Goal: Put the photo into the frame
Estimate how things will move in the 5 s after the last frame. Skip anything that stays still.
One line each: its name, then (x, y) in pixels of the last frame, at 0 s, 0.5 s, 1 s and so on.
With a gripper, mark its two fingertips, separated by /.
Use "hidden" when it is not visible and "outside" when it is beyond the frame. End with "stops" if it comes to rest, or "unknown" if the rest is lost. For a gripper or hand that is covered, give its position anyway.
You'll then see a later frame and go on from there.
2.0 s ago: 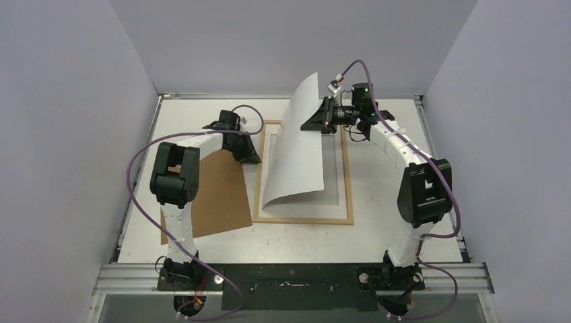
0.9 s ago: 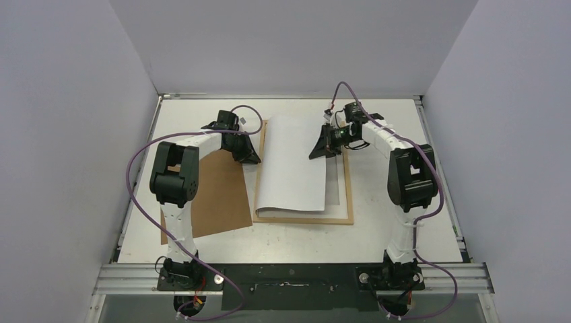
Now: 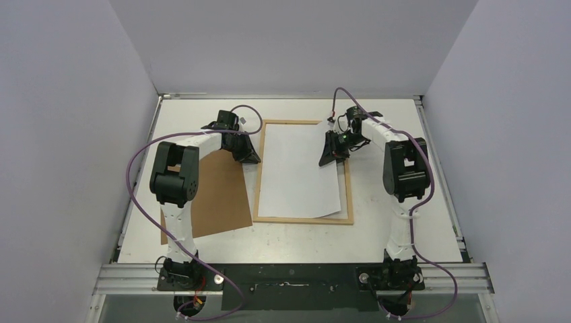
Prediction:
brown backing board: (203, 186) (203, 186) (203, 186) (203, 186) (203, 186) (203, 186) (203, 186) (211, 184) (210, 182) (210, 179) (224, 179)
robot's left gripper: (258, 161)/(260, 160) (257, 161)/(260, 160) (241, 152)/(248, 147) (196, 155)/(208, 147) (185, 174)/(197, 165) (155, 179)/(174, 164) (157, 195)/(174, 181) (170, 188)/(179, 177) (170, 186)/(178, 176) (168, 185)/(176, 175) (174, 184)/(182, 175)
robot's right gripper: (319, 165)/(322, 166) (319, 161)/(331, 164) (344, 141)/(360, 145) (278, 142)/(292, 145) (233, 175)/(245, 176) (237, 177)/(250, 179) (239, 177)/(254, 179) (236, 175)/(251, 180) (237, 170)/(250, 176) (234, 162)/(245, 166) (237, 155)/(248, 160)

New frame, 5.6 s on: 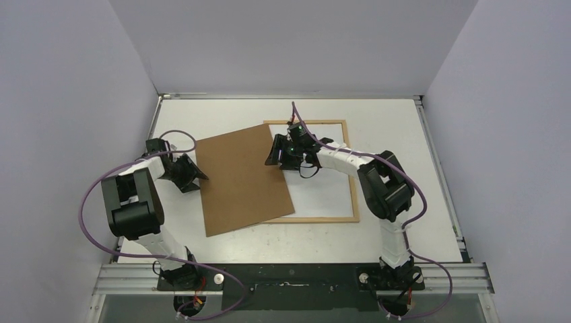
brown backing board: (242, 179) (246, 179) (246, 179) (246, 179) (245, 178) (244, 177) (237, 170) (235, 169) (267, 155) (301, 144) (309, 151)
robot's left gripper: (200, 187)/(208, 178) (205, 189)/(212, 180) (204, 191)/(212, 181) (204, 191)/(212, 181) (205, 191)/(213, 181) (205, 190)/(212, 182) (200, 189)/(208, 181) (199, 188)/(209, 178) (201, 173)/(214, 158) (222, 174)/(235, 160) (237, 164)/(251, 153)
robot's right gripper: (266, 164)/(280, 167) (272, 168)/(287, 170) (275, 164)/(288, 165) (273, 166)/(287, 167) (275, 167)/(289, 168) (275, 167)/(282, 168) (265, 156)/(269, 158) (259, 152)/(261, 153) (298, 144)/(299, 145) (330, 137)/(331, 138) (342, 150)/(343, 151)

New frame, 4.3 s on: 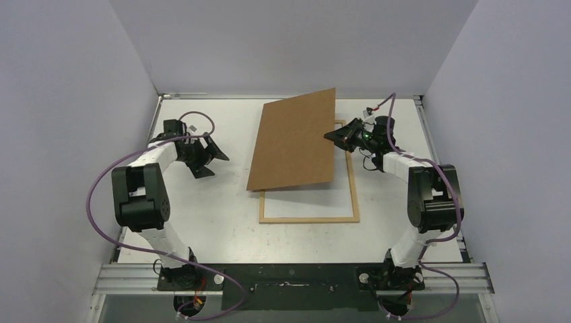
brown backing board: (294, 142) (308, 149) (310, 156) (310, 160) (308, 163) (306, 165) (306, 168) (306, 171) stops
robot's left gripper: (215, 173)/(228, 159) (235, 167)/(249, 155) (246, 158)/(257, 148) (257, 152)/(264, 147) (260, 150)/(266, 146) (261, 150)/(265, 146) (260, 150)/(265, 146) (255, 151)/(266, 142) (252, 155)/(264, 147) (251, 163)/(263, 155) (246, 171)/(260, 162)
robot's right gripper: (325, 135)/(325, 137) (342, 147)/(343, 148) (341, 151)/(342, 152) (340, 154)/(341, 155) (339, 157)/(339, 158) (336, 158)/(337, 159) (330, 164)/(341, 171) (347, 169)/(368, 174) (350, 177)/(363, 180) (350, 193)/(362, 195) (354, 193)/(369, 195)

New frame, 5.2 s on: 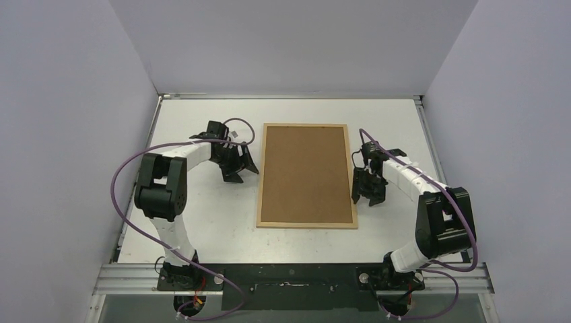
wooden picture frame: (306, 176) (306, 176) (306, 176) (305, 176) (304, 176) (304, 176) (304, 176) (307, 178) (314, 184) (321, 190) (325, 193)
brown backing board: (306, 175) (306, 175) (306, 175) (305, 175) (304, 175) (304, 175) (304, 175) (307, 177) (314, 183) (321, 189) (325, 193)
robot's left gripper: (244, 181)/(258, 172) (252, 189)/(266, 183) (253, 190)/(267, 184) (256, 195)/(272, 190) (256, 195)/(270, 191) (254, 192)/(271, 186) (247, 171)/(257, 165) (261, 173)/(263, 172) (277, 197)/(279, 196) (270, 189)/(278, 184) (264, 177)/(274, 171)
robot's right gripper: (355, 202)/(369, 204) (348, 213)/(361, 213) (344, 212)/(362, 213) (331, 216)/(353, 214) (330, 216)/(353, 214) (333, 189)/(356, 192) (306, 160)/(318, 161) (286, 176)/(295, 176) (299, 194)/(307, 194) (310, 199)/(322, 197) (289, 193)/(305, 187)

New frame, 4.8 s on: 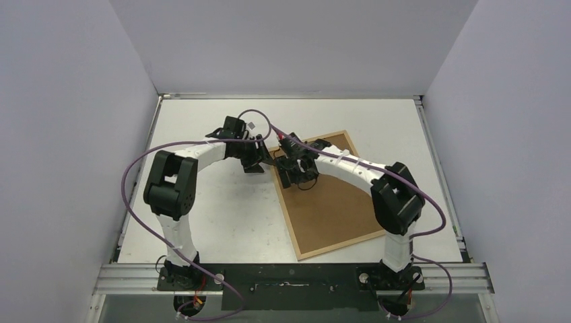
robot's left gripper: (265, 171)/(275, 164) (268, 180)/(272, 177) (268, 181)/(271, 179) (269, 182)/(272, 179) (269, 182)/(272, 180) (269, 182)/(272, 180) (269, 182)/(272, 180) (261, 176)/(266, 172) (256, 147)/(262, 142) (259, 153)/(264, 148) (262, 155)/(265, 152)
robot's right gripper: (287, 186)/(304, 180) (285, 194)/(302, 188) (284, 192)/(297, 188) (283, 192)/(297, 189) (283, 193)/(297, 189) (284, 193)/(297, 189) (286, 194)/(298, 189) (286, 191)/(300, 187) (278, 161)/(294, 158) (277, 166)/(285, 164) (273, 161)/(282, 159)

